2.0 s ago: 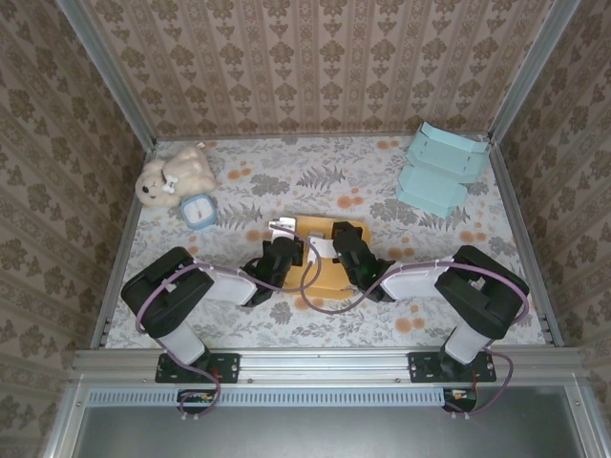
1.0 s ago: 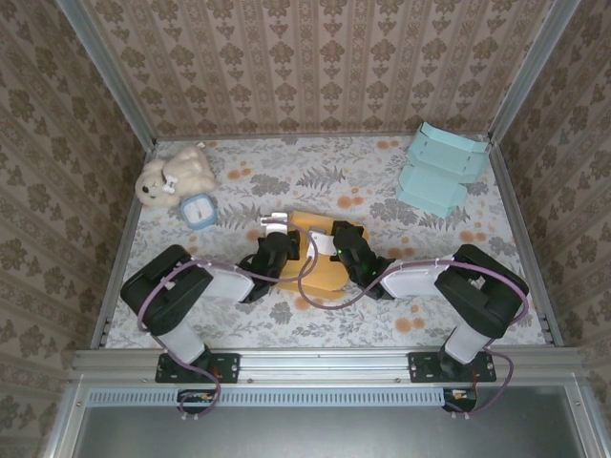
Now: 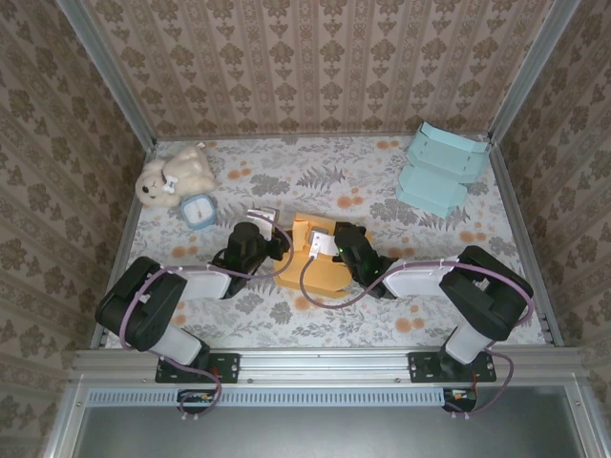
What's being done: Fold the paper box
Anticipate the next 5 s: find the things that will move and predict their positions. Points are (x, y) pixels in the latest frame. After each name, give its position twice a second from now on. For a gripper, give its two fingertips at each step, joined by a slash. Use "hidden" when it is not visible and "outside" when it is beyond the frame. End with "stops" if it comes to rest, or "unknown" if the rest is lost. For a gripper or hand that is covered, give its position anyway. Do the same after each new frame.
robot's left gripper: (278, 227)/(289, 230) (282, 229)/(291, 232) (277, 230)/(287, 234) (290, 234)/(298, 238) (295, 229)/(300, 231) (301, 223)/(302, 224) (296, 220)/(297, 220) (292, 220)/(293, 220) (281, 226)/(281, 226) (282, 231)/(283, 232) (281, 231)/(282, 231)
robot's right gripper: (337, 225)/(337, 225) (339, 226)/(339, 226) (339, 226)/(339, 226) (340, 226)/(340, 226) (340, 226)/(340, 226) (344, 226)/(344, 225) (339, 224)/(339, 224) (337, 228)/(340, 222) (349, 222)/(361, 212) (330, 222)/(348, 218) (328, 228)/(345, 230)

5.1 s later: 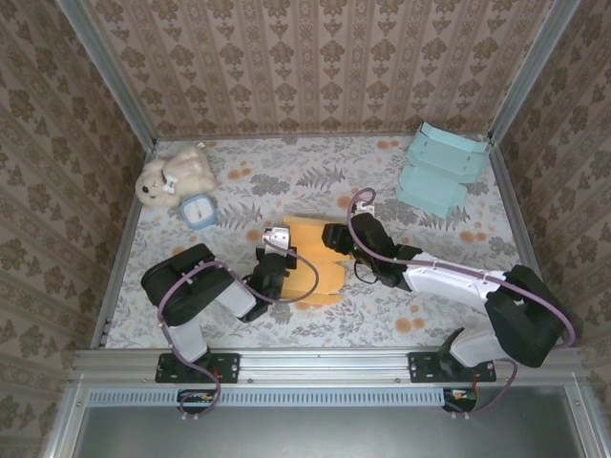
robot's right gripper: (328, 229)/(344, 231) (322, 229)/(336, 232) (336, 246)/(352, 247) (339, 249)/(358, 251) (339, 248)/(357, 250) (324, 250)/(340, 250) (321, 251)/(337, 249) (355, 250)/(372, 248) (354, 254)/(366, 250) (345, 258)/(357, 252) (340, 259)/(351, 254)

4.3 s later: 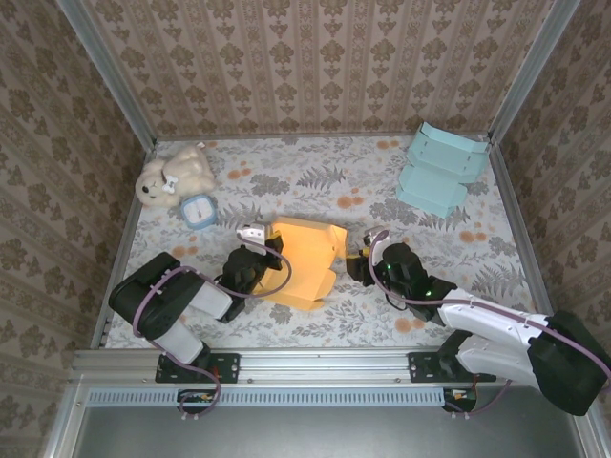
orange paper box: (301, 261) (302, 262) (304, 263) (309, 262) (317, 260) (327, 257) stops
robot's left gripper: (277, 233)/(278, 233) (280, 234)/(281, 235) (282, 234)/(282, 234) (284, 236)/(285, 236) (287, 240)/(288, 240) (296, 239)/(297, 239) (297, 243)/(298, 242) (289, 241)/(290, 241) (293, 238)/(293, 238) stops
robot's right gripper: (347, 257)/(359, 252) (343, 259)/(355, 254) (332, 260)/(342, 255) (331, 254)/(341, 250) (343, 247)/(348, 246) (358, 236)/(362, 235) (357, 237)/(363, 237) (350, 237)/(367, 236) (366, 241)/(385, 239) (355, 250)/(372, 247) (347, 236)/(357, 234)

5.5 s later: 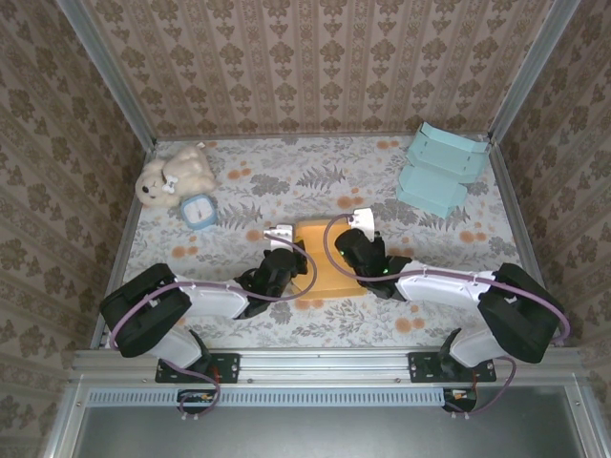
orange paper box: (327, 260) (326, 260) (330, 263) (334, 266) (336, 267) (334, 266) (329, 263) (323, 260) (310, 272) (317, 268) (319, 263)
robot's left gripper: (296, 239)/(297, 239) (294, 239)/(295, 239) (295, 236)/(296, 236) (316, 236)/(317, 236) (322, 234)/(323, 234) (320, 234)/(321, 234) (318, 227)/(319, 227) (327, 224)/(327, 225) (315, 244)/(315, 245) (318, 246)/(318, 247) (319, 238)/(319, 240)
robot's right gripper: (357, 229)/(362, 228) (351, 230)/(363, 229) (356, 231)/(376, 228) (362, 228)/(381, 226) (369, 237)/(387, 236) (369, 237)/(387, 238) (392, 214)/(414, 215) (414, 226)/(438, 228) stops

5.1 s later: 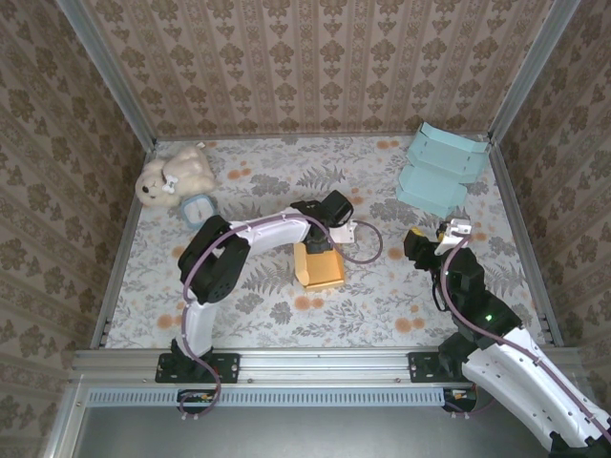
orange paper box: (319, 261) (325, 257) (325, 254) (327, 250) (322, 245) (316, 233) (304, 226) (300, 222) (301, 216) stops
robot's left gripper: (319, 236)/(319, 239) (319, 219)/(320, 232) (321, 208)/(324, 228) (327, 193)/(333, 217) (329, 181)/(336, 208) (314, 173)/(325, 204) (293, 169)/(313, 191) (288, 172)/(311, 188) (279, 164)/(303, 180) (253, 148)/(282, 160) (225, 174)/(262, 165)
robot's right gripper: (413, 229)/(437, 231) (413, 229)/(436, 231) (412, 229)/(436, 232) (412, 230)/(435, 232) (411, 230)/(434, 232) (407, 231)/(430, 233) (398, 233)/(420, 234) (390, 236)/(411, 237) (387, 237)/(408, 238) (385, 238)/(407, 238) (365, 227)/(387, 227)

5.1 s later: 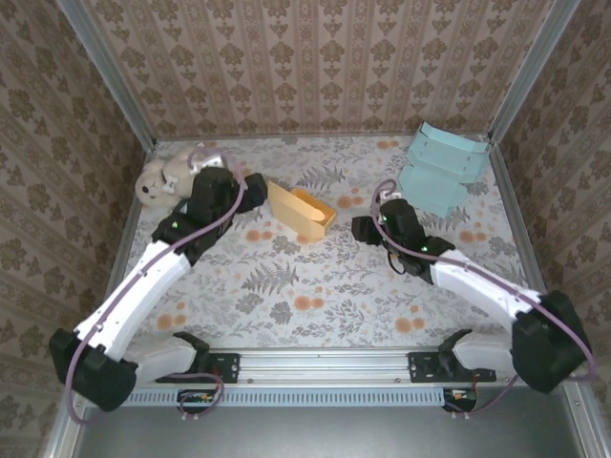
orange paper box: (302, 212) (298, 214) (296, 215) (296, 215) (297, 216) (291, 216) (277, 216) (274, 216) (275, 217) (289, 223) (320, 238)
robot's left gripper: (222, 193)/(256, 181) (219, 231)/(252, 219) (209, 232)/(242, 219) (210, 233)/(244, 221) (216, 237)/(250, 226) (208, 232)/(239, 218) (204, 233)/(235, 218) (223, 217)/(255, 213) (247, 197)/(265, 200) (269, 192)/(269, 192) (306, 209)/(307, 209)
robot's right gripper: (358, 221)/(380, 220) (321, 226)/(340, 224) (270, 262)/(288, 255) (314, 232)/(335, 226) (340, 207)/(359, 207) (321, 226)/(340, 223) (286, 255)/(304, 248) (298, 240)/(317, 233) (310, 239)/(330, 231) (318, 236)/(338, 229) (356, 224)/(377, 221)

